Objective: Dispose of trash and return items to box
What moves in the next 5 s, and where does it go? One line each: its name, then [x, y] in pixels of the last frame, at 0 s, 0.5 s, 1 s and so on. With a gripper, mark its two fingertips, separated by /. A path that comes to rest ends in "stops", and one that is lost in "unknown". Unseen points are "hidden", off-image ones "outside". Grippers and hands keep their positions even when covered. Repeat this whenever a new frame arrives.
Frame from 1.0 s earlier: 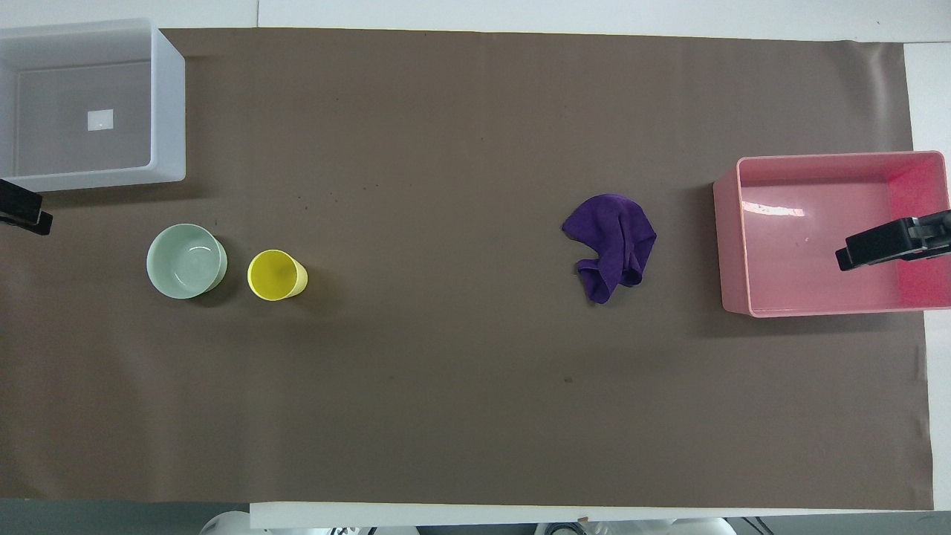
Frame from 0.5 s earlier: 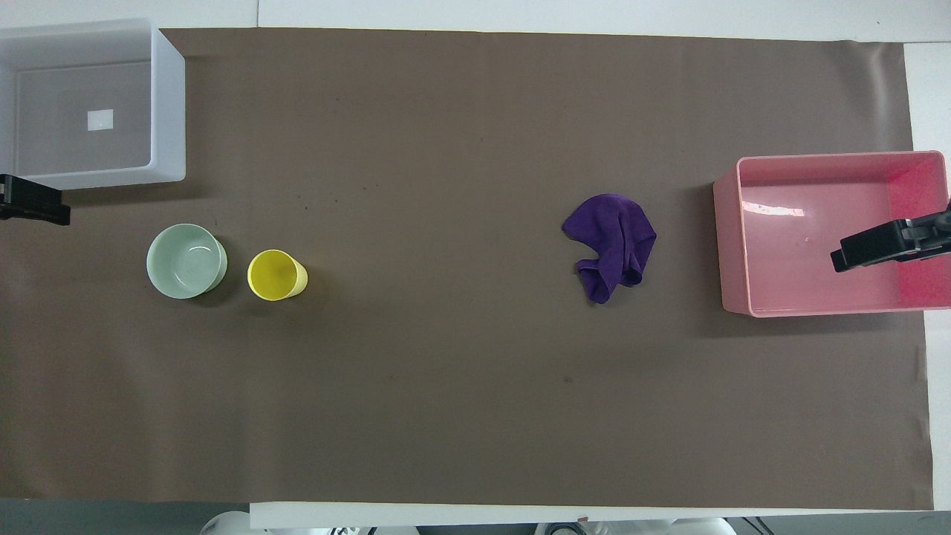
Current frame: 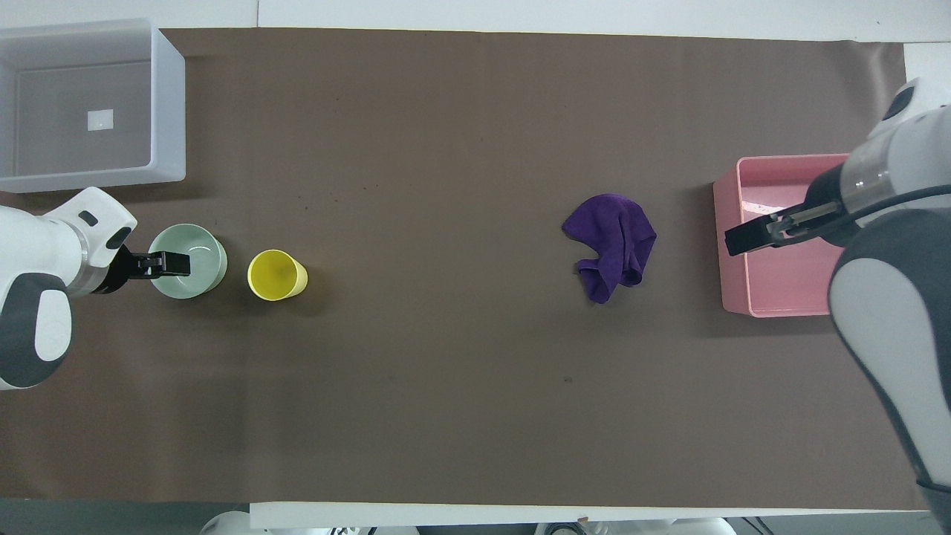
pale green bowl: [186, 260] [201, 256] [153, 216] [94, 137] [89, 90] [106, 88] stops
yellow cup: [276, 275] [276, 275] [276, 275] [276, 275] [276, 275] [276, 275] [276, 275] [276, 275] [276, 275] [275, 276] [233, 218]
purple cloth: [611, 245] [611, 245] [611, 245] [609, 246] [626, 232] [697, 222] [800, 230] [798, 234] [783, 246] stops
robot's left gripper: [182, 268]/[124, 273] [189, 270]/[171, 273] [149, 248]/[144, 248] [34, 141]/[29, 143] [74, 107]/[70, 109] [83, 98]/[50, 111] [59, 100]/outside [226, 198]/[164, 210] [273, 284]/[219, 291] [255, 279]/[249, 280] [214, 228]/[212, 228]
robot's right gripper: [802, 227]/[732, 245] [684, 208]/[628, 225] [631, 226]/[582, 241] [619, 241]/[597, 247] [631, 229]/[626, 231] [707, 218]/[701, 219] [830, 225]/[823, 226] [819, 230]/[813, 231] [813, 232]/[798, 235] [839, 214]/[784, 227] [803, 212]/[743, 221]

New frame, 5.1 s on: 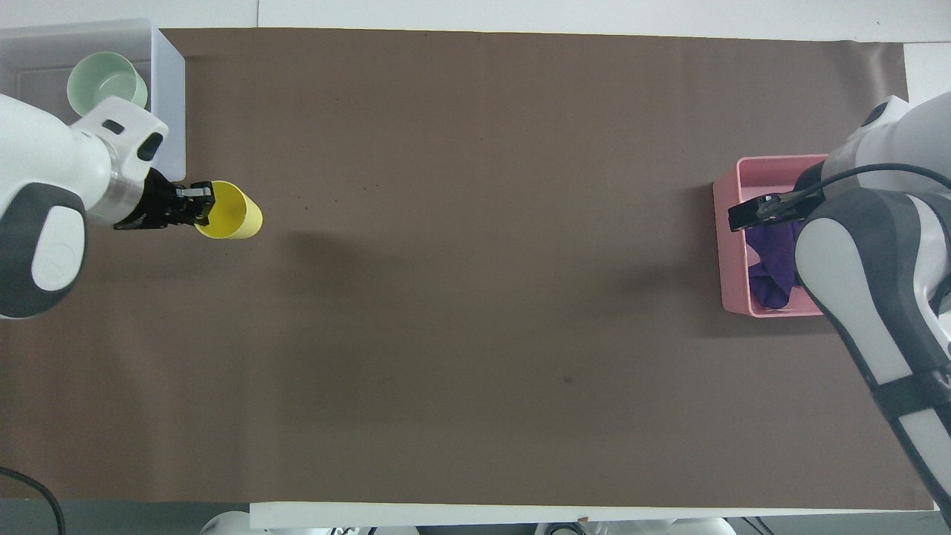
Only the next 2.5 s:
yellow cup: [227, 211] [89, 121] [66, 85] [85, 83] stops
robot's left gripper: [201, 218]/[199, 219] [35, 119]/[34, 120] [40, 93]/[39, 94] [72, 86]/[48, 100] [89, 112]/[35, 137] [85, 227]/[12, 244]
robot's right gripper: [798, 214]/[737, 223] [859, 247]/[786, 257] [900, 278]/[819, 288] [898, 271]/[818, 281] stops

